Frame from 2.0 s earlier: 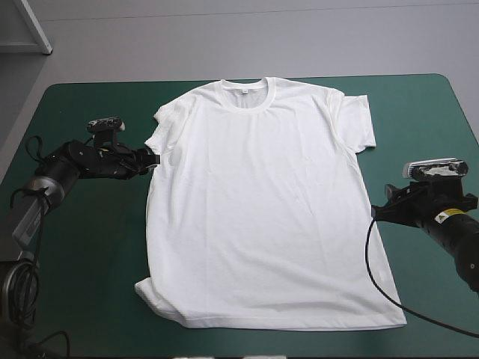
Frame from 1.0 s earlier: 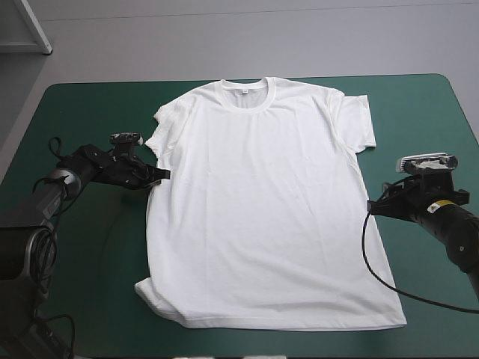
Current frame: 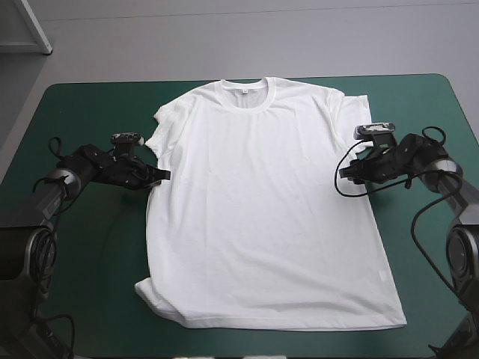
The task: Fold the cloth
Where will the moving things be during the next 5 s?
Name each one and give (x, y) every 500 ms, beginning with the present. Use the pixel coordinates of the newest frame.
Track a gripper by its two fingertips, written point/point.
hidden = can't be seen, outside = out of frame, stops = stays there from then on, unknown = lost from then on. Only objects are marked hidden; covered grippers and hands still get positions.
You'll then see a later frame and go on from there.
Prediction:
white t-shirt: (265, 207) (265, 207) (264, 191) (260, 153) (256, 132) (251, 110) (246, 95) (243, 106) (250, 145) (254, 177) (256, 201)
left gripper: (171, 175)/(160, 182) (171, 175)/(163, 180) (162, 152)/(158, 151) (142, 95)/(138, 83) (141, 78)/(137, 67) (141, 61)/(135, 51) (142, 53)/(137, 44) (147, 83)/(143, 77) (140, 154)/(136, 150) (137, 208)/(133, 205) (137, 241)/(133, 239)
right gripper: (339, 173)/(353, 180) (336, 173)/(348, 178) (343, 152)/(350, 151) (360, 100)/(367, 92) (358, 82)/(365, 74) (356, 63)/(363, 55) (351, 58)/(358, 52) (344, 103)/(350, 99) (350, 180)/(356, 175) (356, 236)/(362, 231) (359, 265)/(365, 261)

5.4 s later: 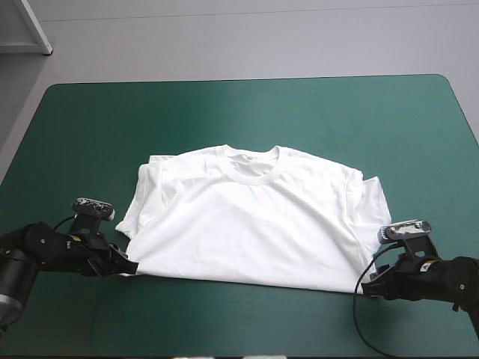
left gripper: (138, 268)/(133, 266) (132, 223)/(130, 210) (144, 217)/(147, 204) (144, 217)/(148, 204) (144, 217)/(148, 204) (144, 217)/(148, 204) (144, 218)/(149, 205) (143, 222)/(148, 210) (130, 220)/(121, 216) (138, 213)/(129, 218) (146, 209)/(139, 218)
right gripper: (362, 289)/(368, 284) (375, 227)/(389, 205) (361, 209)/(377, 199) (362, 211)/(378, 213) (362, 209)/(370, 213) (360, 208)/(366, 208) (311, 225)/(316, 222) (296, 231)/(292, 219) (325, 194)/(334, 164) (329, 194)/(340, 165) (330, 199)/(341, 171)

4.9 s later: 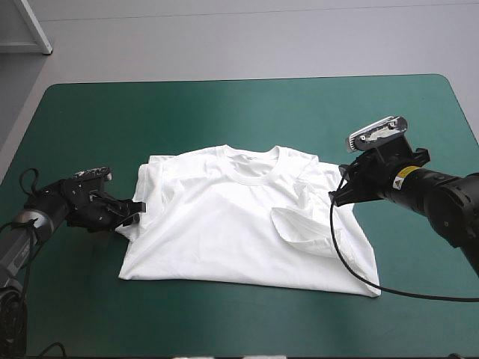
white t-shirt: (250, 221) (250, 221) (250, 221) (251, 221) (251, 221) (251, 221) (251, 221) (251, 221) (251, 221) (251, 223) (254, 232)
left gripper: (145, 207)/(138, 219) (146, 211)/(140, 214) (150, 207)/(146, 209) (168, 219)/(164, 218) (164, 241)/(161, 233) (158, 266)/(151, 254) (158, 277)/(146, 268) (163, 271)/(153, 269) (164, 271)/(159, 271) (164, 274)/(159, 273) (155, 282)/(151, 280)
right gripper: (330, 199)/(341, 171) (330, 199)/(341, 171) (330, 199)/(341, 171) (333, 205)/(344, 178) (347, 229)/(360, 204) (356, 261)/(371, 238) (357, 283)/(373, 262) (353, 287)/(368, 268) (346, 296)/(361, 280) (340, 294)/(347, 291) (354, 305)/(360, 301)

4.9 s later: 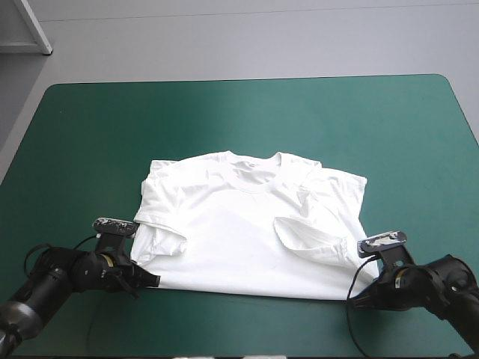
white t-shirt: (253, 230) (258, 237) (257, 215) (257, 209) (254, 203) (254, 203) (254, 203) (254, 203) (254, 203) (254, 203) (249, 199)
left gripper: (159, 281)/(155, 280) (145, 283)/(141, 279) (160, 222)/(157, 220) (178, 187)/(175, 186) (184, 169)/(180, 169) (185, 145)/(177, 134) (252, 202)/(249, 198) (266, 216)/(263, 214) (267, 215)/(264, 213) (268, 215)/(265, 213) (255, 202)/(253, 199)
right gripper: (348, 302)/(354, 298) (368, 312)/(373, 306) (355, 268)/(360, 264) (342, 201)/(347, 199) (354, 184)/(361, 185) (379, 174)/(393, 175) (385, 199)/(404, 189) (366, 217)/(382, 210) (358, 215)/(368, 214) (351, 214)/(355, 219) (338, 203)/(342, 206)

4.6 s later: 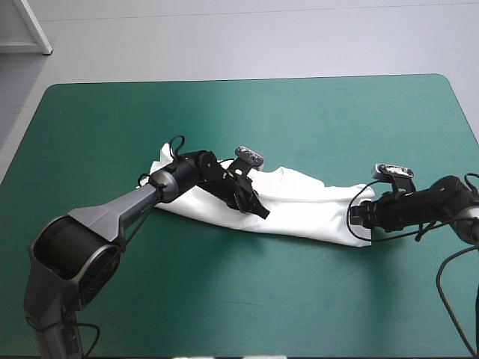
white t-shirt: (254, 203) (249, 199) (244, 194) (237, 190) (217, 185) (204, 188) (203, 190) (203, 190) (203, 190) (207, 190) (255, 195)
left gripper: (268, 215)/(265, 212) (253, 200)/(251, 197) (239, 185)/(237, 182) (219, 170)/(217, 167) (146, 154)/(149, 148) (138, 152)/(142, 145) stops
right gripper: (350, 214)/(353, 220) (336, 201)/(340, 204) (323, 188)/(327, 187) (303, 174)/(307, 171) (218, 149)/(223, 149) (156, 169)/(162, 168) (163, 155)/(172, 146) (205, 144)/(215, 132) (245, 187)/(252, 182) (247, 194)/(253, 193) (292, 186)/(301, 193)

